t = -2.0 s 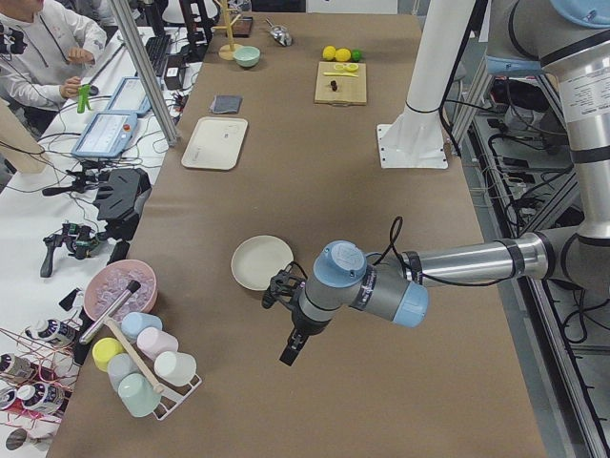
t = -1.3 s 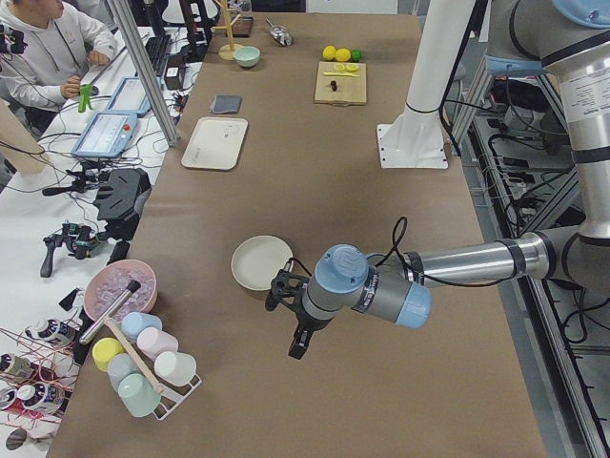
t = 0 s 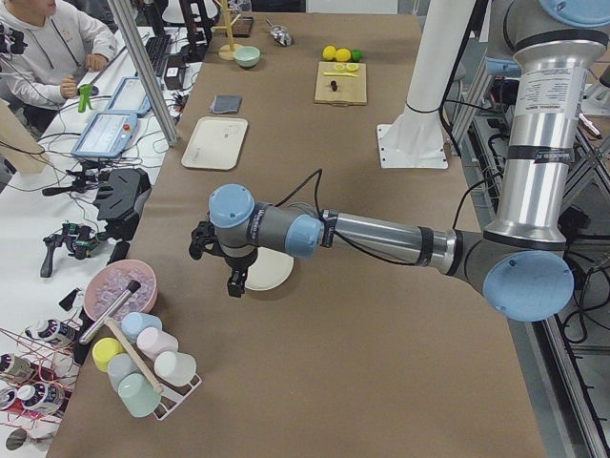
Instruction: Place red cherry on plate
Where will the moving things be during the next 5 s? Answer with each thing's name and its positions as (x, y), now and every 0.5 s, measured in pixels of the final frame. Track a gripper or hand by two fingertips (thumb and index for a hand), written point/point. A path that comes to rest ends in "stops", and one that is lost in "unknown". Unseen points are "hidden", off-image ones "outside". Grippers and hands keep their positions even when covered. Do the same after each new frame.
round cream plate: (262, 262) (262, 262) (265, 261) (269, 259) (273, 257) (271, 229) (269, 194) (266, 159) (277, 152) (287, 146) (298, 140)
left gripper: (234, 296)/(236, 291) (240, 307)/(241, 302) (245, 305)/(247, 300) (251, 302)/(253, 297) (256, 298)/(258, 294) (261, 265)/(262, 260) (265, 223)/(265, 219) (269, 182)/(269, 178) (280, 174)/(280, 170) (290, 167)/(290, 163) (301, 160)/(301, 156)

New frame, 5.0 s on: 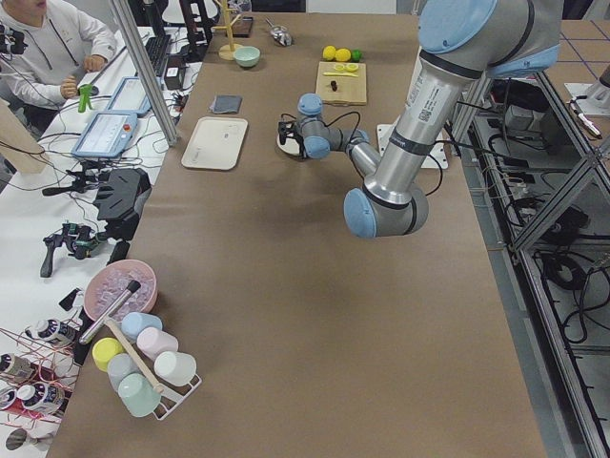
left gripper: (302, 159)/(302, 156) (287, 175)/(287, 171) (272, 191)/(272, 187) (257, 207)/(258, 203) (247, 270)/(249, 265) (252, 296)/(254, 291) (259, 310)/(261, 305) stops
right gripper: outside outside outside outside outside outside outside (315, 22)/(315, 19) (317, 44)/(318, 40) (323, 62)/(324, 57) (329, 79)/(330, 74)
hand on the left: (73, 78)/(77, 84) (73, 78)/(77, 84) (73, 78)/(77, 84) (73, 78)/(77, 84) (75, 78)/(79, 84) (75, 78)/(79, 84) (75, 78)/(79, 84) (75, 77)/(79, 83) (88, 69)/(93, 75) stops

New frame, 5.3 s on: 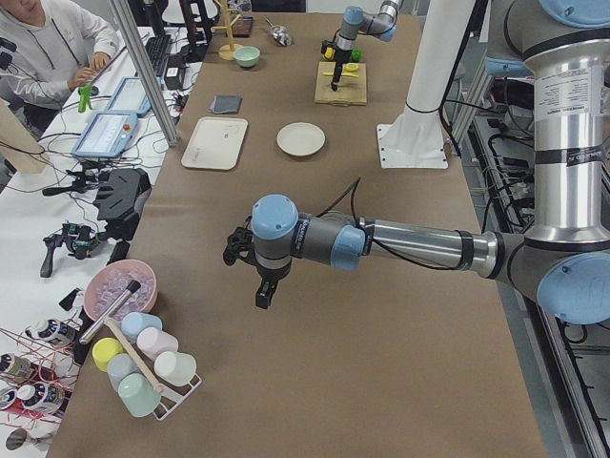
dark red cherry pair: (334, 86) (333, 86) (333, 86) (333, 87) (332, 87) (332, 88) (332, 88) (326, 83) (319, 78) (314, 78) (313, 89)
right gripper: (334, 90)/(335, 85) (333, 90)/(334, 86) (332, 90)/(333, 86) (331, 91)/(332, 87) (330, 92)/(331, 88) (330, 93)/(331, 89) (330, 93)/(331, 89) (325, 88)/(325, 84) (319, 81)/(319, 78) (314, 81)/(314, 77) (313, 92)/(313, 88)

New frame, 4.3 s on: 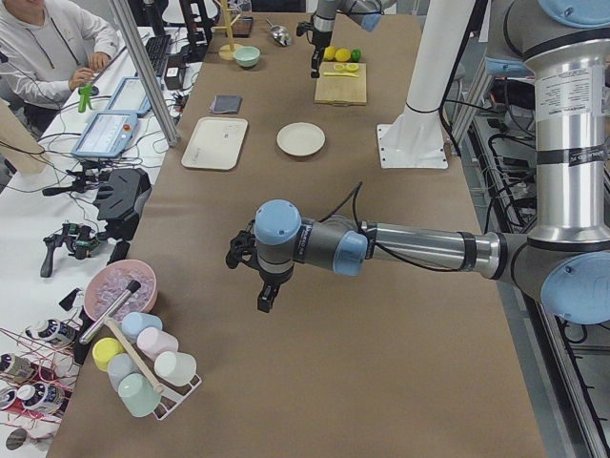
dark red cherry pair: (315, 74) (313, 85) (312, 96) (311, 109) (311, 123) (311, 138) stops
left gripper: (263, 312)/(265, 307) (263, 313)/(265, 308) (264, 314)/(266, 309) (265, 314)/(266, 310) (266, 315)/(268, 310) (267, 316)/(269, 311) (266, 314)/(268, 309) (265, 314)/(267, 310) (265, 316)/(267, 311) (267, 321)/(269, 317) (268, 327)/(270, 322)
right gripper: (315, 77)/(315, 73) (313, 88)/(313, 84) (312, 99)/(312, 95) (312, 109)/(312, 105) (312, 116)/(313, 112) (313, 124)/(314, 120) (303, 98)/(304, 95) (299, 65)/(300, 61) (296, 36)/(297, 33) outside outside

